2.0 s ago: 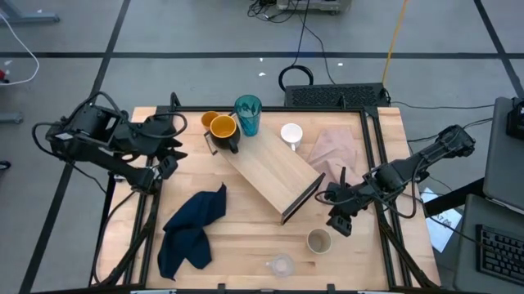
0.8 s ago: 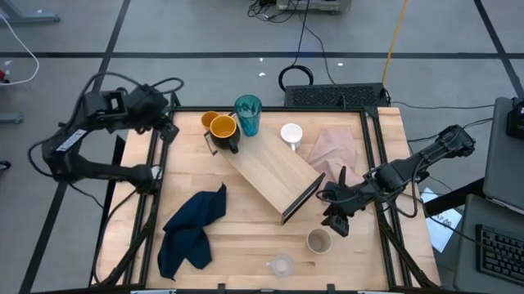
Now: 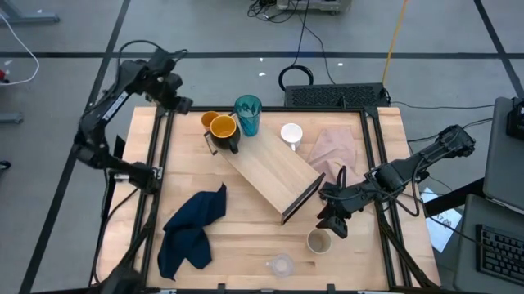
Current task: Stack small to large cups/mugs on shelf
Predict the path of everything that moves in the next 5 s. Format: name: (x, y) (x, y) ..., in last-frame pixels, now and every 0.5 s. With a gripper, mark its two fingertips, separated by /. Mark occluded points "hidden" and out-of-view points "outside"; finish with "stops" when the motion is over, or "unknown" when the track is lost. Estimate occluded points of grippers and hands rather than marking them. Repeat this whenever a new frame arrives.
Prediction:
orange plastic cup: (211, 123) (211, 123) (211, 123) (211, 123) (212, 123) (205, 123) (188, 120) (182, 116) (187, 92) (198, 83) (207, 112)
robot's left gripper: (179, 111)/(186, 113) (191, 113)/(198, 115) (197, 110)/(205, 113) (198, 114)/(206, 117) (203, 119)/(209, 123) (201, 121)/(202, 122) (183, 111)/(183, 111) (174, 111)/(174, 111) (174, 86)/(174, 86) (182, 76)/(182, 76) (194, 91)/(194, 91)
robot's right gripper: (317, 227)/(318, 219) (316, 225)/(318, 218) (315, 225)/(317, 218) (314, 226)/(315, 219) (314, 226)/(315, 219) (314, 226)/(315, 219) (314, 226)/(315, 219) (309, 217)/(311, 210) (308, 216)/(310, 208) (305, 207)/(306, 200) (304, 204)/(306, 197)

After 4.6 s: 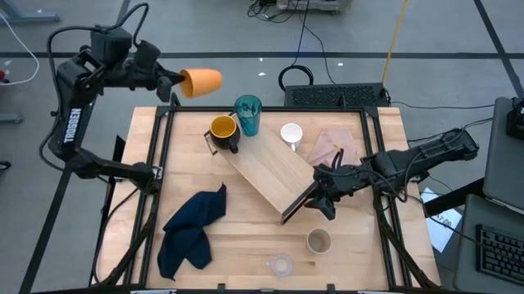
orange plastic cup: (201, 82) (209, 120) (218, 157) (228, 197) (234, 226) (237, 230) (239, 229) stops
robot's left gripper: (184, 78)/(185, 78) (197, 98)/(197, 98) (205, 141)/(205, 141) (217, 191)/(217, 191) (230, 215)/(230, 215) (228, 218)/(228, 218) (238, 218)/(238, 218) (234, 221)/(234, 221) (230, 216)/(230, 216) (233, 215)/(235, 218) (230, 209)/(234, 217)
robot's right gripper: (304, 206)/(306, 198) (304, 204)/(306, 197) (303, 197)/(305, 190) (301, 188)/(303, 180) (301, 184)/(303, 176) (301, 185)/(303, 176) (302, 186)/(304, 178) (309, 182)/(310, 174) stops

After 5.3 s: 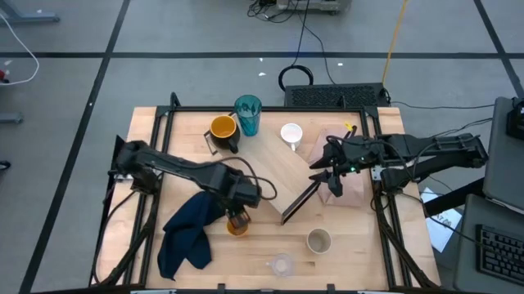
white mug: (292, 136) (292, 136) (292, 136) (292, 136) (292, 136) (292, 136) (292, 136) hidden (320, 115) (305, 140) (292, 147)
robot's left gripper: (231, 204)/(235, 212) (243, 191)/(249, 197) (254, 191)/(259, 197) (257, 192)/(261, 198) (256, 191)/(259, 198) (253, 190)/(255, 197) (253, 191)/(255, 198) (252, 191)/(255, 198) (253, 186)/(255, 194) (252, 184)/(254, 192) (248, 181)/(251, 189)
robot's right gripper: (309, 177)/(310, 169) (310, 153)/(310, 143) (305, 139)/(304, 130) (300, 140)/(298, 132) (300, 143)/(298, 134) (299, 146)/(296, 138) (297, 138)/(297, 138) (309, 121)/(309, 121) (323, 121)/(323, 121) (308, 155)/(308, 155) (290, 158)/(290, 158)

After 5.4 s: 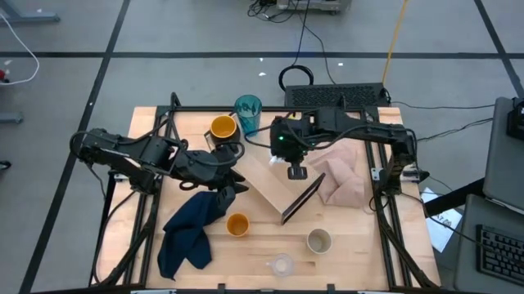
white mug: (282, 152) (279, 139) (275, 158) (262, 175) (260, 173) (258, 172) (258, 172) (257, 172) (266, 180) (261, 154) (262, 154)
robot's left gripper: (245, 180)/(248, 188) (243, 180)/(246, 188) (243, 174)/(247, 182) (247, 177)/(251, 185) (248, 176)/(252, 184) (245, 177)/(246, 179) (243, 178)/(244, 180) (241, 175)/(243, 179) (235, 176)/(237, 181) (237, 156)/(242, 159) (247, 159)/(251, 163)
robot's right gripper: (284, 158)/(284, 158) (280, 146)/(280, 146) (279, 163)/(279, 163) (265, 180)/(265, 180) (259, 179)/(259, 179) (262, 179)/(262, 179) (264, 184)/(264, 184) (266, 184)/(266, 184) (271, 182)/(271, 182) (265, 159)/(265, 159) (261, 159)/(261, 159)

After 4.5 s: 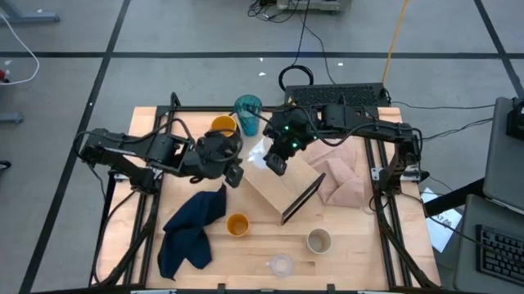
white mug: (261, 154) (262, 154) (261, 164) (261, 165) (259, 166) (258, 167) (258, 167) (256, 167) (253, 167) (253, 159) (249, 151)
robot's left gripper: (237, 156)/(242, 159) (247, 159)/(251, 163) (246, 159)/(250, 164) (245, 160)/(248, 165) (245, 162)/(249, 167) (246, 163)/(248, 166) (246, 164)/(248, 166) (243, 163)/(245, 166) (242, 161)/(243, 163) (241, 159)/(243, 161) (234, 153)/(237, 155)
robot's right gripper: (265, 159)/(265, 159) (261, 159)/(261, 159) (263, 168)/(263, 168) (263, 171)/(263, 171) (259, 172)/(259, 172) (260, 173)/(260, 173) (260, 174)/(260, 174) (261, 175)/(262, 172) (259, 173)/(262, 167) (261, 147)/(264, 140) (271, 136)/(274, 128)

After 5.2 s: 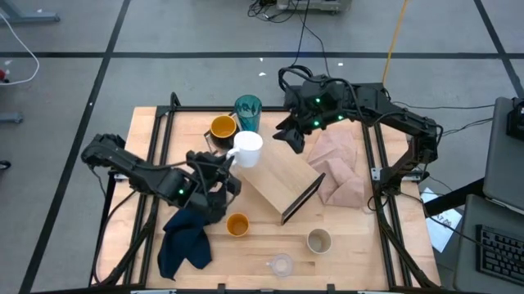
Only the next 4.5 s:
white mug: (246, 149) (249, 154) (248, 165) (250, 178) (252, 175) (253, 172) (253, 170) (253, 169) stops
robot's left gripper: (231, 154)/(234, 156) (236, 160)/(238, 161) (233, 160)/(235, 161) (234, 162)/(234, 163) (238, 158)/(239, 158) (238, 153)/(239, 154) (238, 153)/(239, 154) (237, 152)/(241, 154) (239, 150)/(243, 152) (242, 152)/(246, 154)

